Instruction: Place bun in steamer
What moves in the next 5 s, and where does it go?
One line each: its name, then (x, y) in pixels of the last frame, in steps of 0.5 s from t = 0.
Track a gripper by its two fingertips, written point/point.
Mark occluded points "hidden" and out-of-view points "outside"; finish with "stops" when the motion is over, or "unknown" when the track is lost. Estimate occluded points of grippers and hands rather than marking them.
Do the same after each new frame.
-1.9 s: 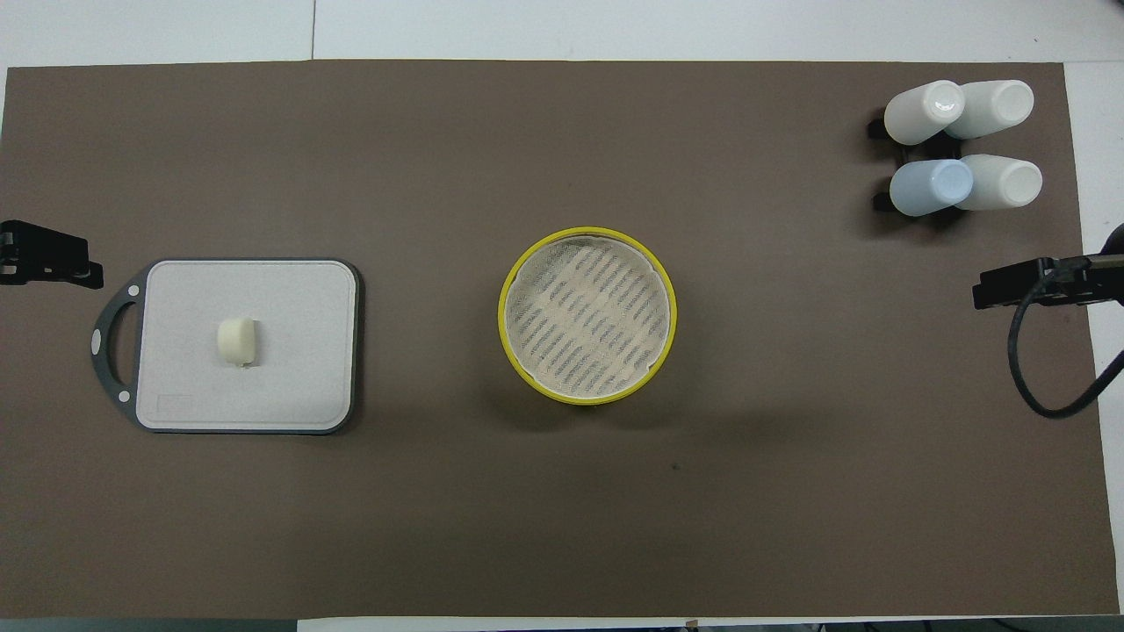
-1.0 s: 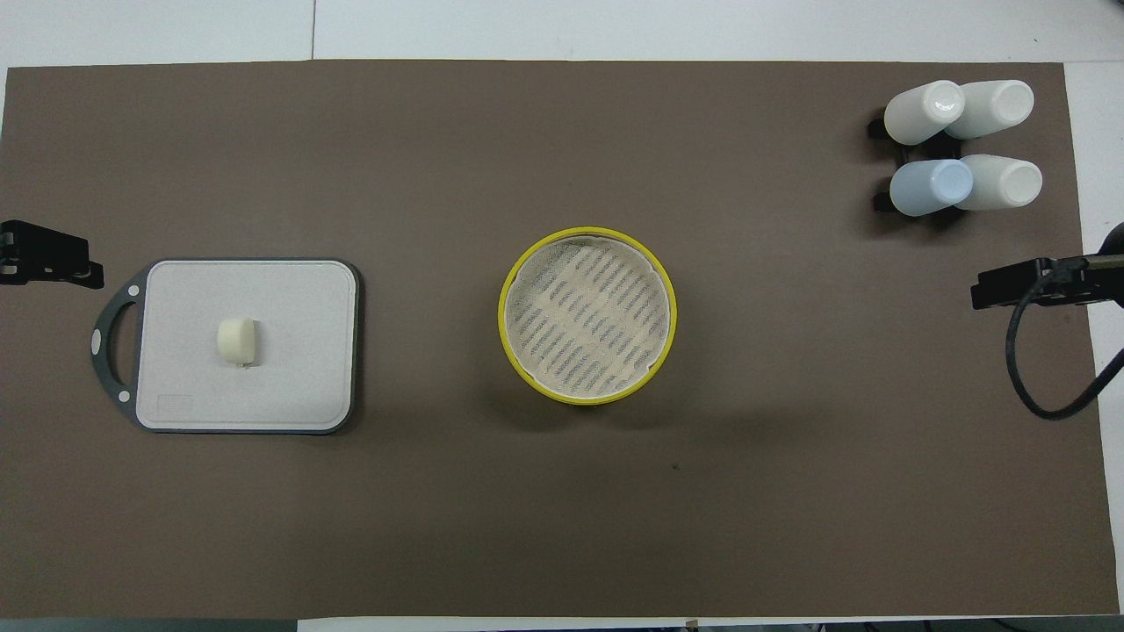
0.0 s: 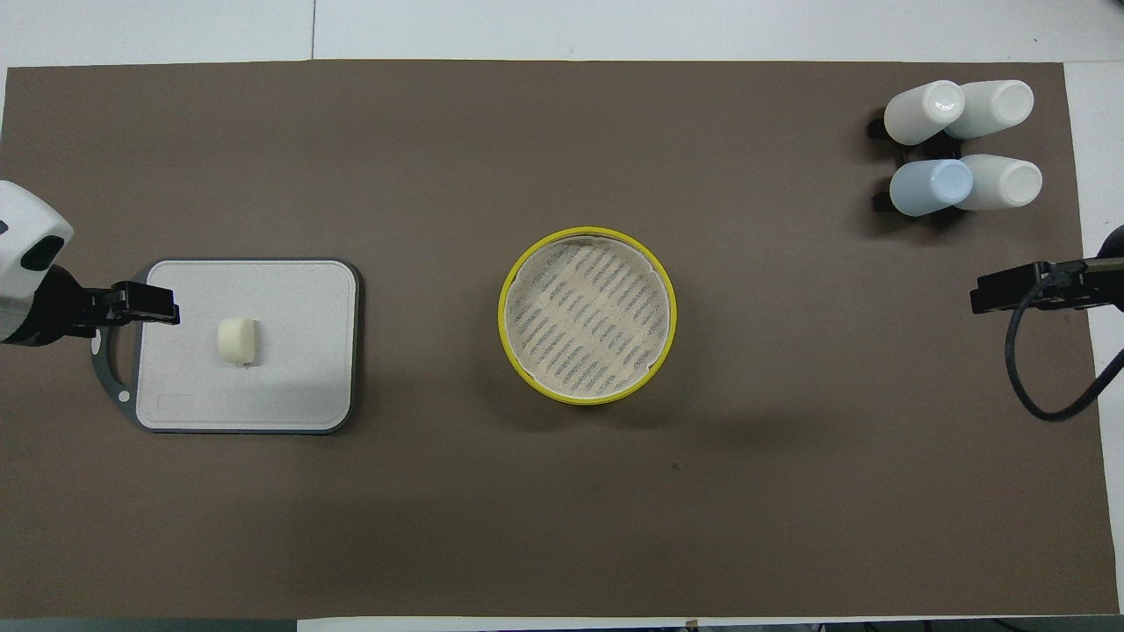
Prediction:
small white bun: (237, 341) (237, 341) (237, 341) (237, 341) (237, 341) (234, 343) (223, 339) (215, 327) (223, 323) (226, 323) (232, 319)
robot's left gripper: (193, 315)/(118, 328) (238, 322)/(172, 332) (255, 327)/(193, 336) (258, 332)/(196, 341) (264, 333)/(206, 341) (254, 337)/(228, 341) (236, 325)/(212, 328) (234, 313)/(209, 317) (242, 313)/(217, 318) (245, 311)/(220, 316) (248, 304)/(222, 310)
robot's right gripper: (1068, 299)/(973, 303) (1037, 304)/(944, 310) (811, 322)/(724, 321) (649, 332)/(569, 325) (588, 318)/(511, 310) (556, 316)/(483, 311) (547, 304)/(476, 300) (546, 308)/(480, 305) (546, 311)/(483, 308) (512, 313)/(499, 313) (505, 321)/(499, 321)

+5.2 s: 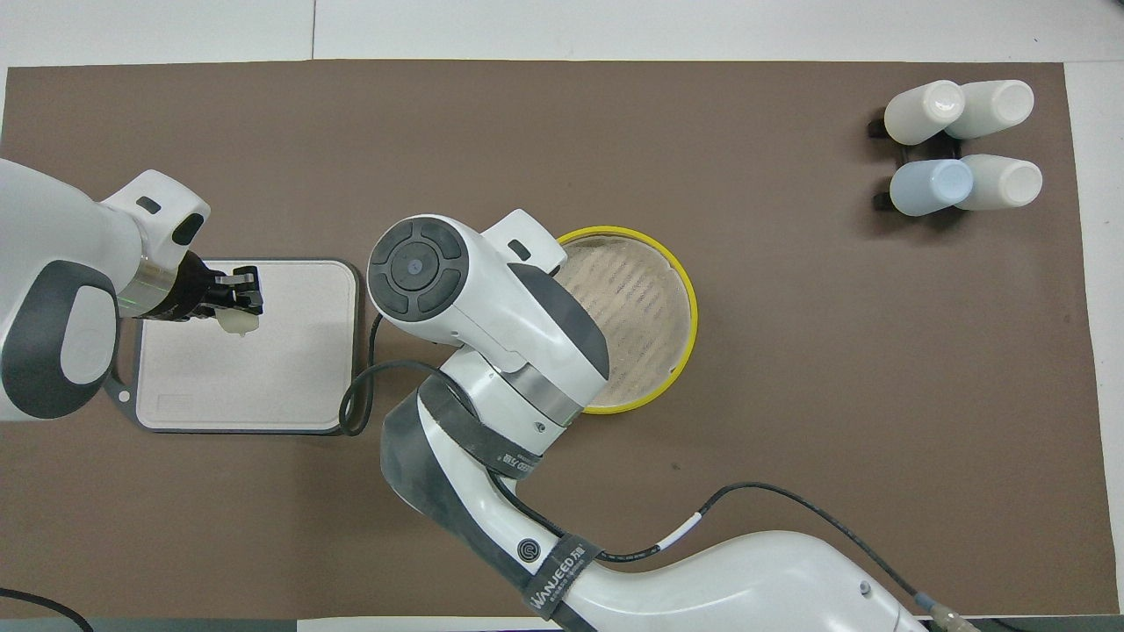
small white bun: (237, 316) (252, 313) (300, 300) (414, 291) (492, 291) hidden hidden hidden hidden (587, 335) (587, 335)
yellow-rimmed translucent steamer lid: (604, 320) (659, 283) (738, 247) (837, 212) (880, 207) (884, 216) (898, 223) (912, 225) (915, 226) (916, 226) (883, 238)
robot's left gripper: (255, 303)/(228, 309) (273, 297)/(246, 304) (323, 282)/(296, 293) (426, 268)/(399, 283) (545, 280)/(517, 298) (587, 298)/(561, 313) (591, 319)/(566, 333) (601, 329)/(574, 344) (606, 312)/(551, 343) (530, 261)/(471, 305) (254, 212)/(181, 255)
robot's right gripper: (517, 320)/(511, 320) (558, 284)/(550, 284) (657, 239)/(649, 239) (747, 206)/(738, 207) (782, 213)/(774, 213) (780, 225)/(772, 225) (801, 224)/(793, 224) (810, 230)/(802, 230) stops

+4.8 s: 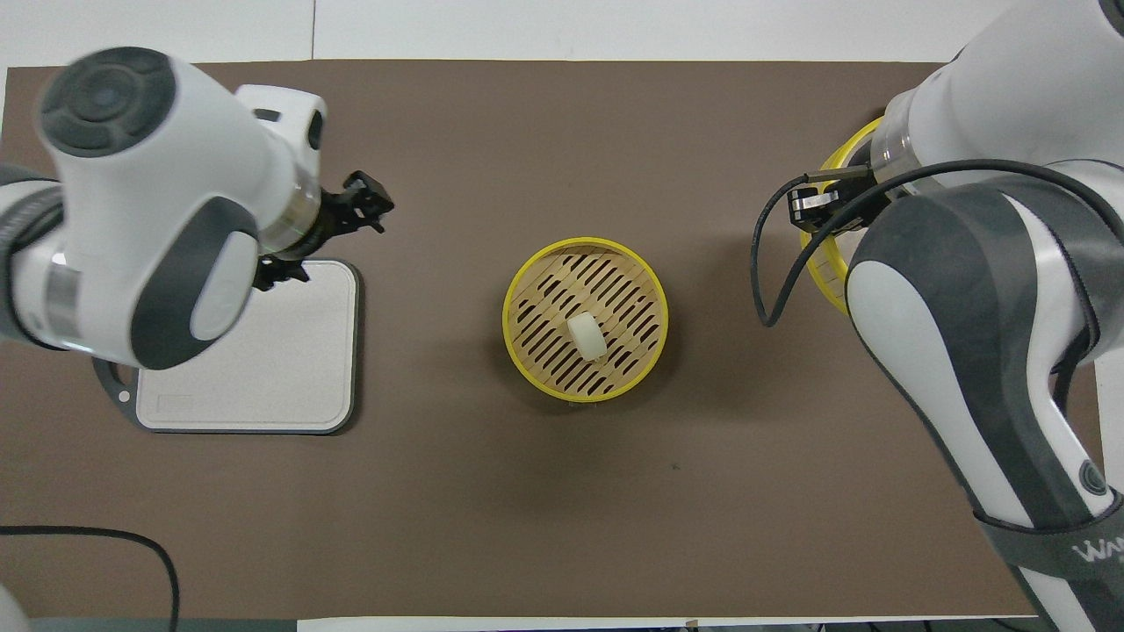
yellow-rimmed translucent steamer lid: (917, 225) (832, 257) (739, 290) (663, 305) (611, 313) (592, 311) stops
robot's left gripper: (377, 224)/(311, 270) (135, 244)/(50, 277) (94, 281)/(4, 310) (111, 299)/(19, 324) (98, 295)/(5, 320) (110, 296)/(17, 319) (111, 297)/(18, 319) (113, 297)/(20, 319) stops
robot's right gripper: (823, 230)/(814, 230) (778, 236)/(770, 236) (640, 273)/(632, 272) (567, 295)/(560, 294) (519, 292)/(513, 291) (506, 296)/(499, 294) (507, 295)/(501, 293) (510, 299)/(504, 297) (506, 298)/(500, 297) (508, 298)/(500, 297) (525, 295)/(475, 284)

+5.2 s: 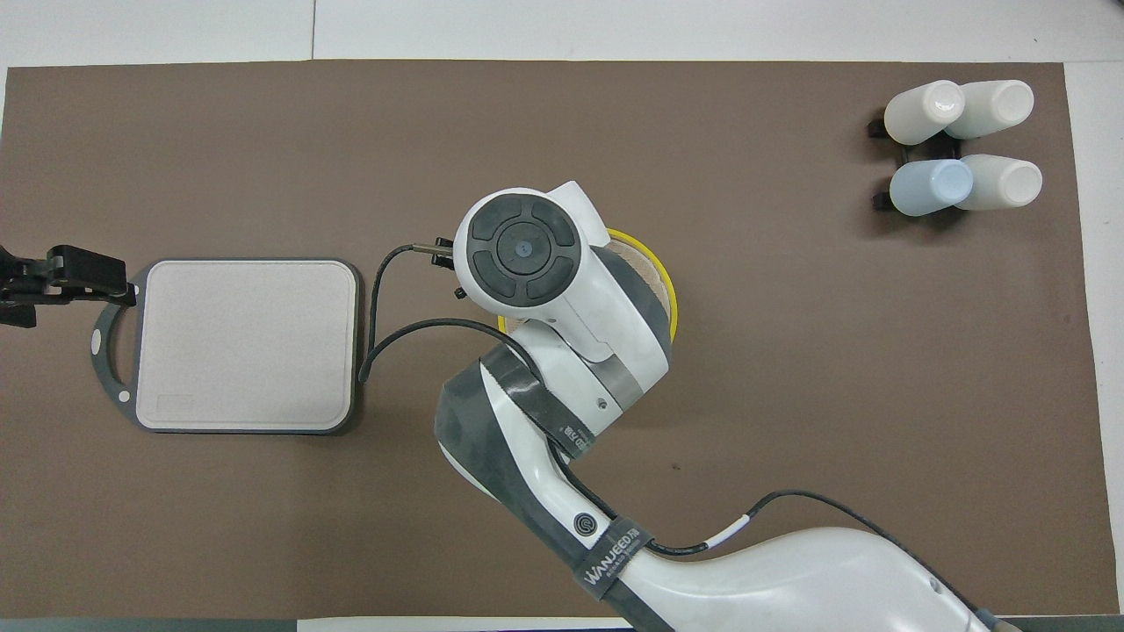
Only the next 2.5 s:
robot's right gripper: (538, 278)/(467, 263) (723, 223)/(639, 231) (974, 237)/(880, 251) (1071, 265)/(974, 266) (1086, 267)/(989, 266) (1090, 264)/(994, 261)

